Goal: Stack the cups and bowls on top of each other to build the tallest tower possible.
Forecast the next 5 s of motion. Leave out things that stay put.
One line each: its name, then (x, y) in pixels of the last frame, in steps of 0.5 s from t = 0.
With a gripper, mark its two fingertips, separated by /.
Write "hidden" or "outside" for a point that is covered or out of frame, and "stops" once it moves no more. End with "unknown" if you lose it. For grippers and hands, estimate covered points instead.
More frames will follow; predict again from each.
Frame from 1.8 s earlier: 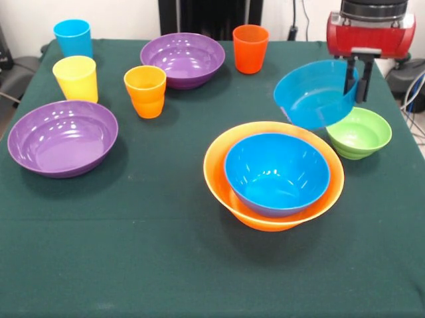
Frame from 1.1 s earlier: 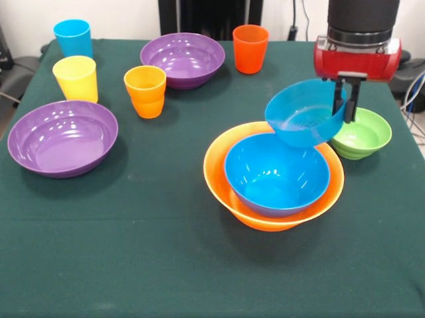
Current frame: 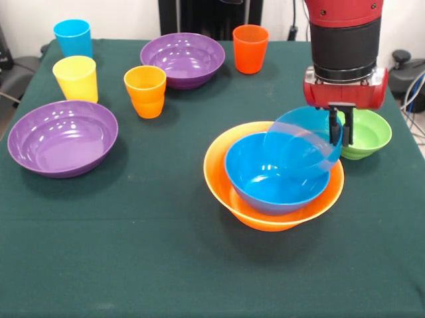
translucent blue bowl: (303, 142) (308, 147) (298, 155) (282, 158) (275, 162) (272, 173) stops
gripper: (344, 145)/(344, 145) (351, 149)/(351, 149) (341, 159)/(341, 159) (317, 164)/(317, 164) (307, 156)/(307, 156) (316, 155)/(288, 153) (318, 153)/(289, 151) (351, 138)/(320, 137) (369, 108)/(339, 108) (355, 89)/(327, 89) (353, 89)/(327, 89)

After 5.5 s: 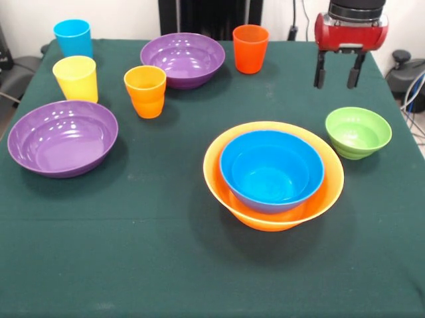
small green bowl: (358, 133) (358, 133) (358, 133) (358, 133) (358, 133) (358, 133) (357, 133) (355, 138) (353, 144) (354, 149) (354, 149)
gripper: (352, 87)/(327, 87) (340, 89)/(317, 88) (327, 93)/(304, 92) (322, 97)/(300, 95) (331, 100)/(309, 98) (347, 102)/(324, 100) (365, 106)/(342, 104) (364, 113)/(341, 110) (358, 120)/(335, 117) (373, 122)/(349, 118) (379, 121)/(354, 117)

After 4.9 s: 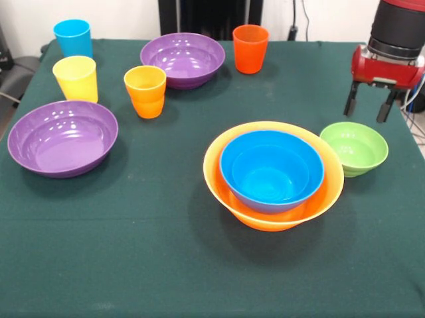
gripper: (380, 121)/(355, 117) (382, 125)/(357, 120) (402, 131)/(374, 126) (424, 133)/(394, 127) (424, 141)/(394, 135) (411, 146)/(381, 140) (387, 153)/(358, 147) (378, 159)/(349, 152) (382, 156)/(354, 150) (399, 150)/(371, 145) (400, 150)/(372, 145)

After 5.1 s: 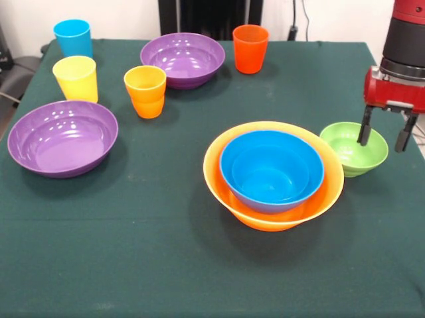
small green bowl: (354, 149) (354, 149) (354, 149) (354, 149) (360, 152) stops
gripper: (399, 150)/(371, 145) (384, 155)/(357, 149) (371, 159)/(345, 152) (376, 157)/(351, 150) (385, 152)/(361, 146) (393, 147)/(367, 141) (392, 147)/(364, 141) (400, 152)/(372, 147) (408, 158)/(379, 154) (418, 160)/(389, 156) outside/(399, 152)

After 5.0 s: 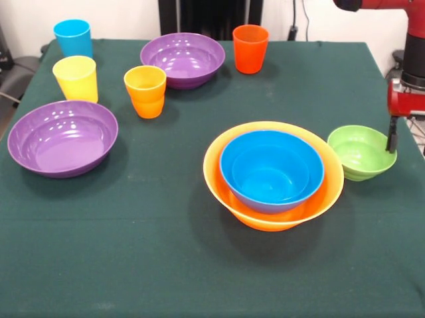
gripper: outside/(399, 152) (420, 157)/(392, 154) (398, 159)/(371, 155) (384, 156)/(358, 151) (380, 153)/(353, 148) (379, 155)/(353, 150) (381, 154)/(355, 149) (381, 153)/(355, 148) (385, 148)/(358, 143) (398, 144)/(371, 140) (404, 142)/(378, 138)

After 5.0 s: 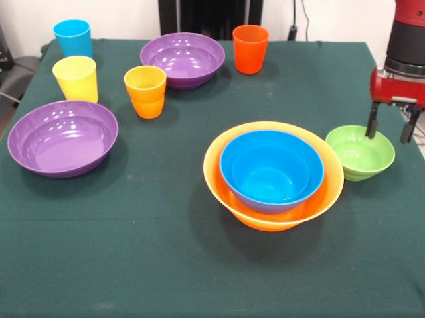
translucent blue bowl: (271, 176) (271, 176) (264, 176) (264, 176) (255, 177) (246, 178) stops
opaque blue bowl: (272, 172) (272, 172) (265, 172) (265, 172) (256, 172) (246, 174) stops
large orange bowl: (274, 176) (274, 176) (267, 176) (267, 176) (258, 176) (249, 178) stops
small green bowl: (360, 152) (360, 152) (342, 156) (342, 156) (331, 154) (329, 158) (340, 148) (345, 132) (349, 109) (327, 102) (290, 108)
gripper: (404, 142)/(378, 138) (393, 148)/(367, 143) (377, 159)/(352, 154) (386, 161)/(361, 156) (361, 164)/(359, 164) (359, 164)/(358, 164) (373, 155)/(373, 155) (383, 134)/(383, 134) (386, 112)/(386, 112) (363, 102)/(363, 102) (324, 110)/(324, 110)

